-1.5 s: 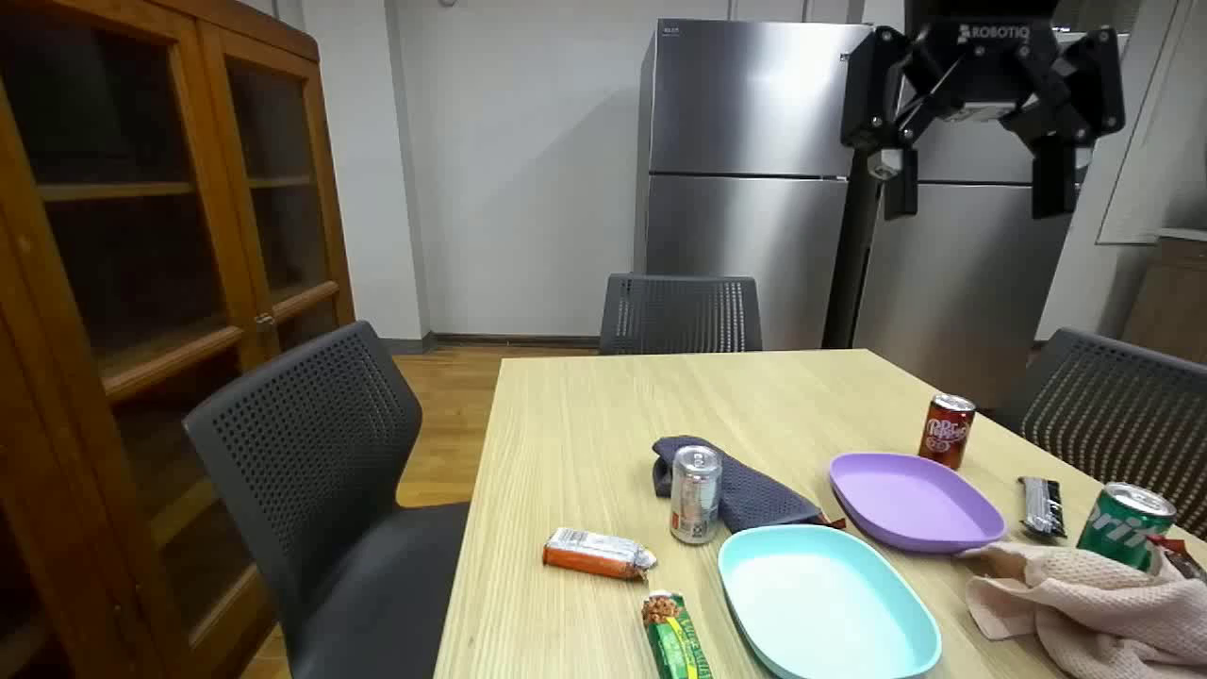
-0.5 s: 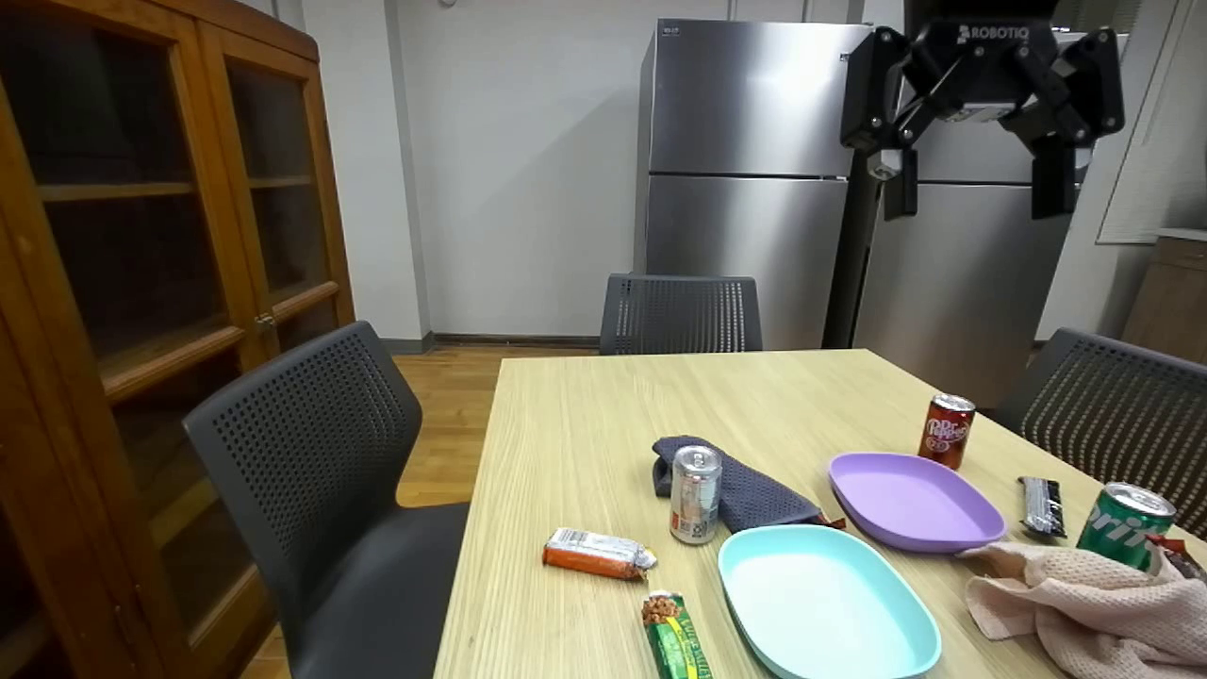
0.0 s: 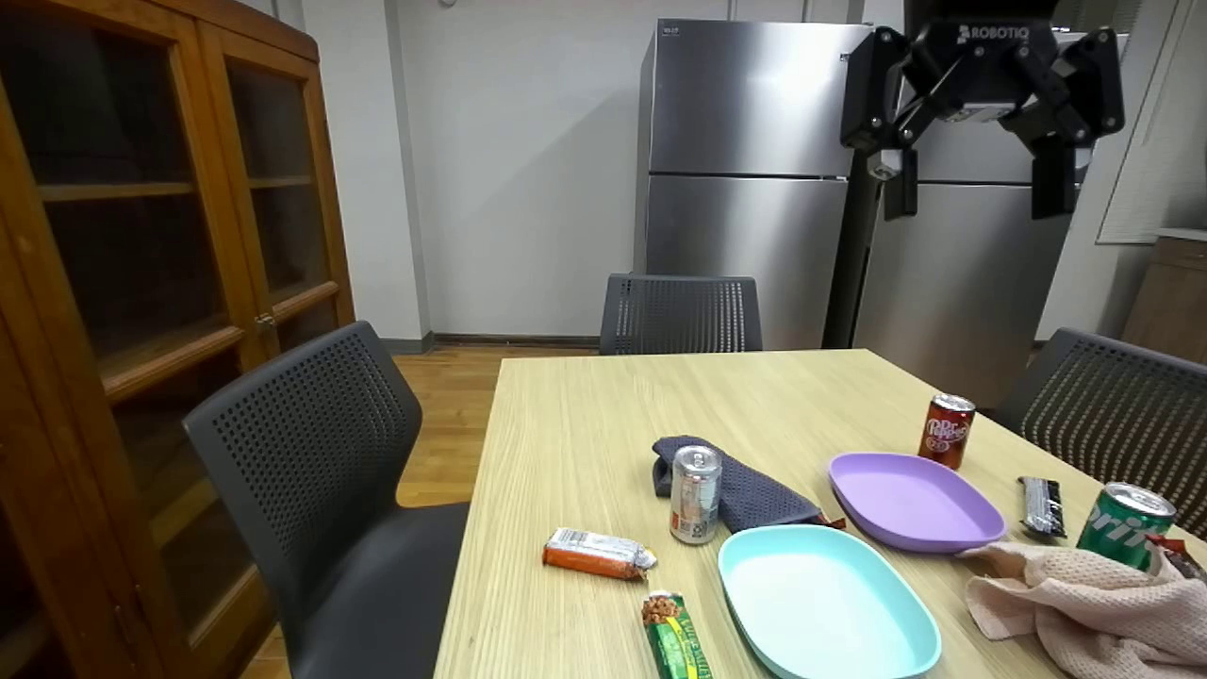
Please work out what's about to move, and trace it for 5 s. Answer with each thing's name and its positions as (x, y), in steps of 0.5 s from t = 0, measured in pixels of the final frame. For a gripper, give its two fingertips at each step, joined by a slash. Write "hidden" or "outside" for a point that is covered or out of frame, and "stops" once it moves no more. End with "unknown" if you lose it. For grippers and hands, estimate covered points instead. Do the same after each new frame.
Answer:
gripper: (1041, 217)/(908, 218) (1041, 217)/(908, 218) (1041, 217)/(908, 218) (1041, 217)/(908, 219) (1076, 256)/(951, 264) (1121, 313)/(1003, 323) (1192, 353)/(1080, 364) outside/(1126, 395) outside/(1133, 408) stops

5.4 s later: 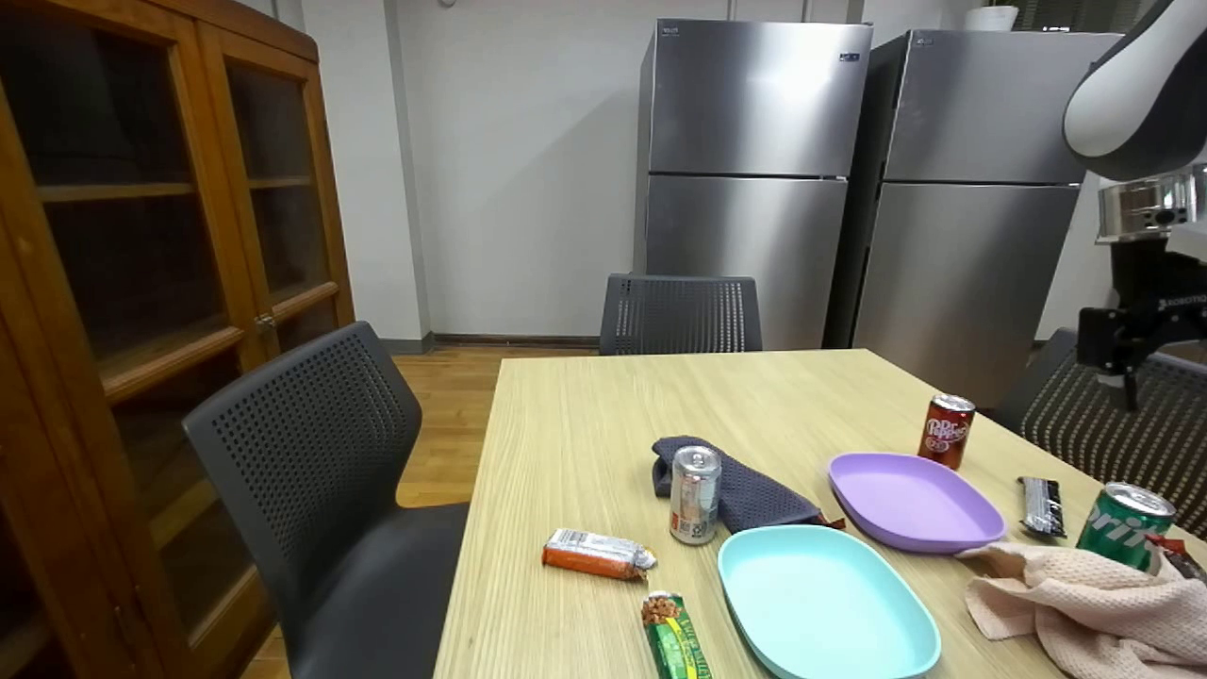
gripper: outside/(1131, 410) outside/(1130, 427) (1201, 444)/(1117, 456) (1194, 469)/(1112, 481) (1191, 483)/(1113, 496) (1183, 495)/(1111, 509) (1181, 504)/(1110, 518) (1180, 503)/(1110, 518) (1162, 507)/(1095, 524) (1157, 513)/(1092, 530) (1176, 524)/(1109, 541)

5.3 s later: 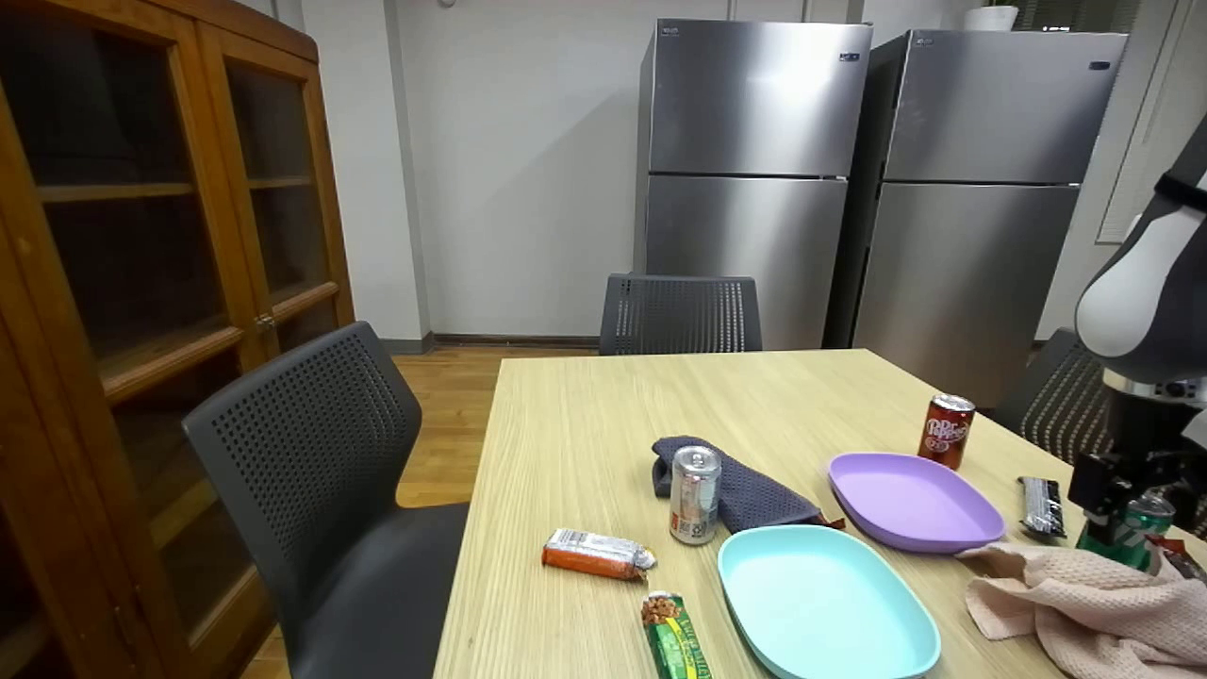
green Sprite can: (1122, 534) (1117, 530) (1111, 526) (1104, 518) (1088, 494) (1045, 479) (972, 487) (897, 510) (850, 542) (831, 566) (820, 583)
gripper: (1173, 524)/(1106, 542) (1166, 524)/(1105, 541) (1152, 529)/(1110, 542) (1128, 512)/(1092, 527) (1113, 481)/(1084, 499) (1071, 462)/(1046, 483) (986, 470)/(965, 494) (910, 489)/(894, 519) (862, 520)/(849, 558) (836, 553)/(829, 600) (826, 563)/(820, 611)

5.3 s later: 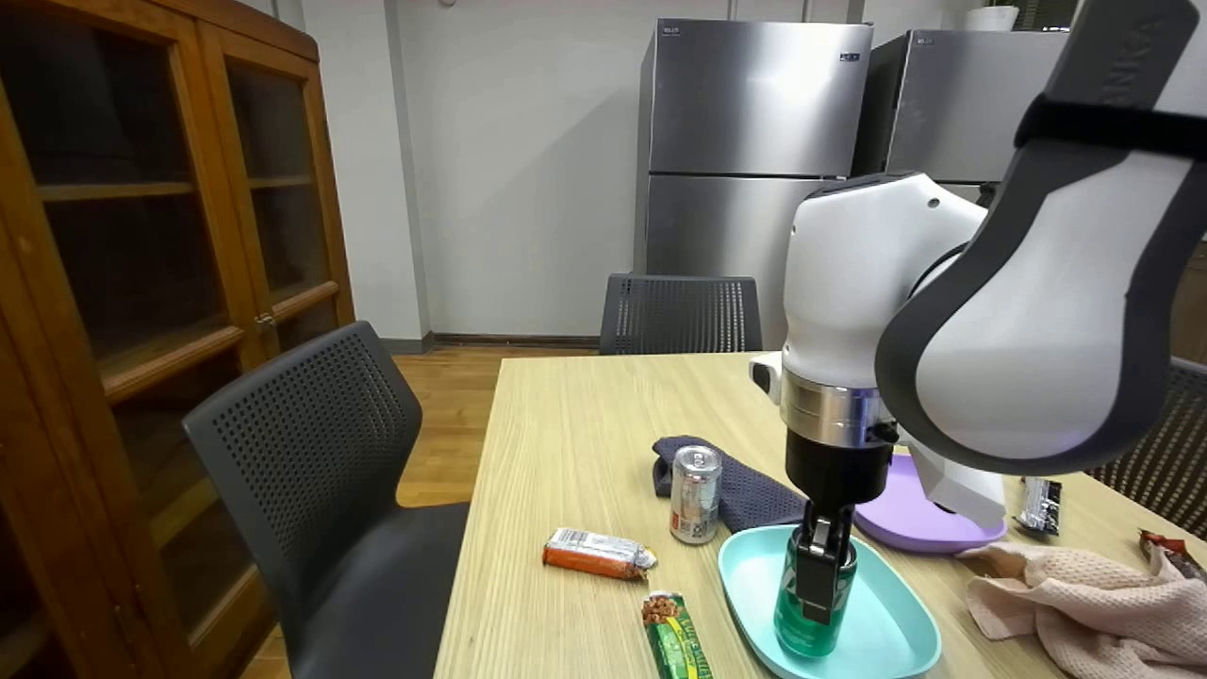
gripper: (825, 565)/(817, 614) (825, 547)/(814, 618) (824, 523)/(810, 589) (834, 493)/(811, 547) (862, 473)/(827, 515) (907, 463)/(860, 493) (999, 455)/(941, 474) (1100, 456)/(1028, 466) (1188, 483)/(1106, 487) (1199, 516)/(1114, 507) outside/(1122, 535)

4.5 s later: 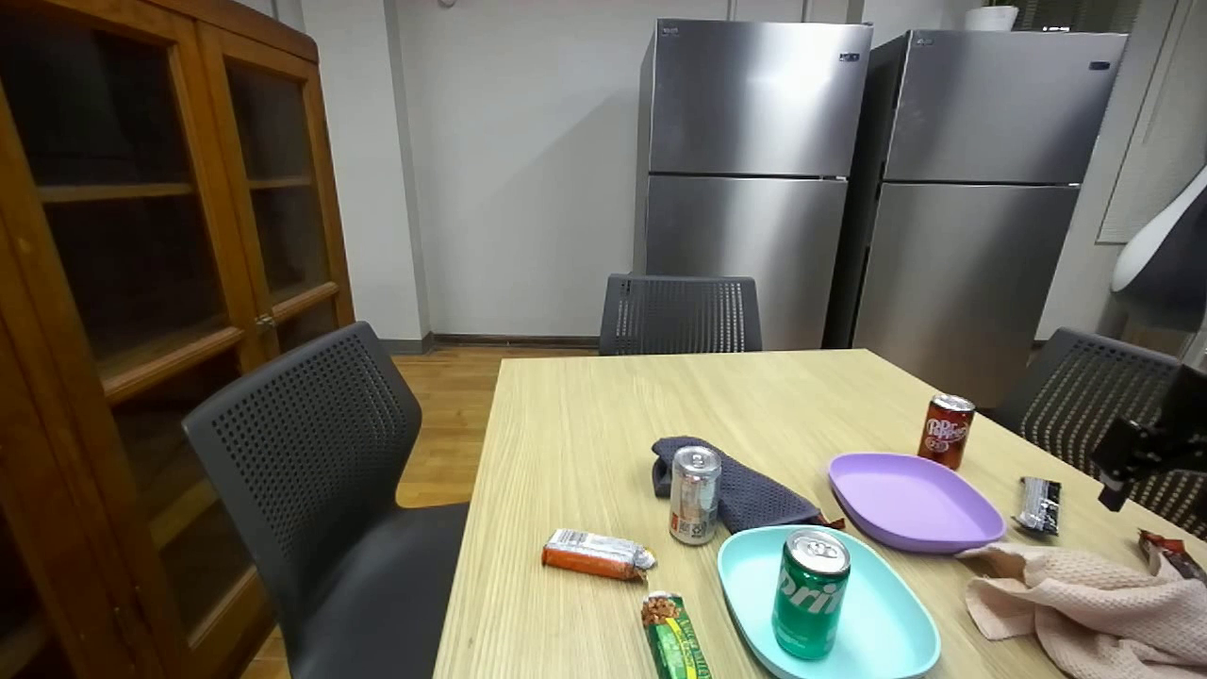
dark brown candy bar: (1184, 568) (1184, 568) (1183, 564) (1180, 559) (1177, 553) (1119, 522) (1051, 491) (978, 476) (934, 482) (893, 490) (883, 504)
gripper: (1200, 518)/(1115, 509) (1205, 549)/(1122, 537) outside/(1131, 556) (1200, 577)/(1155, 570) (1183, 565)/(1171, 564) (1132, 520)/(1121, 520) (1044, 491)/(1035, 493) (975, 476)/(967, 478) (922, 476)/(915, 478) (889, 490)/(882, 492) (885, 499)/(871, 502)

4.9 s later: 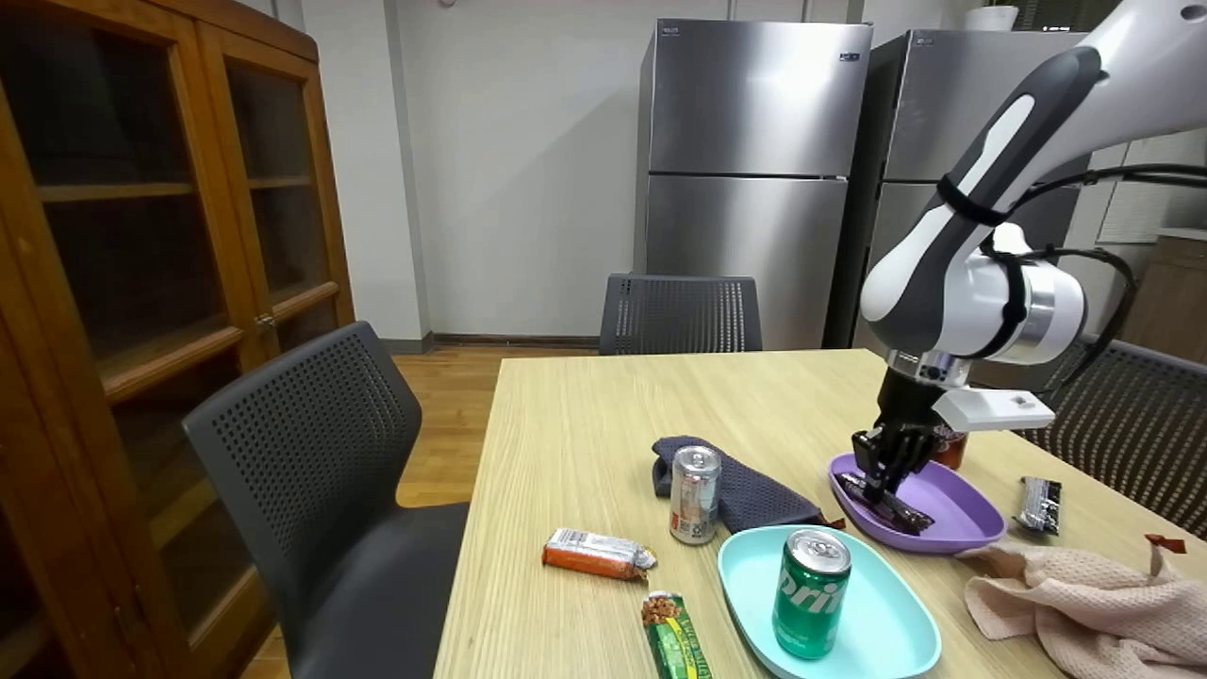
gripper: (883, 499)/(873, 501) (905, 478)/(871, 488) (954, 449)/(909, 461) (1039, 452)/(981, 456) (1112, 465)/(1039, 459) (1142, 487)/(1056, 473) (1142, 488)/(1056, 474) (1136, 498)/(1050, 483) (1117, 505)/(1034, 487) (1104, 512)/(1023, 492) (1090, 513)/(1021, 496)

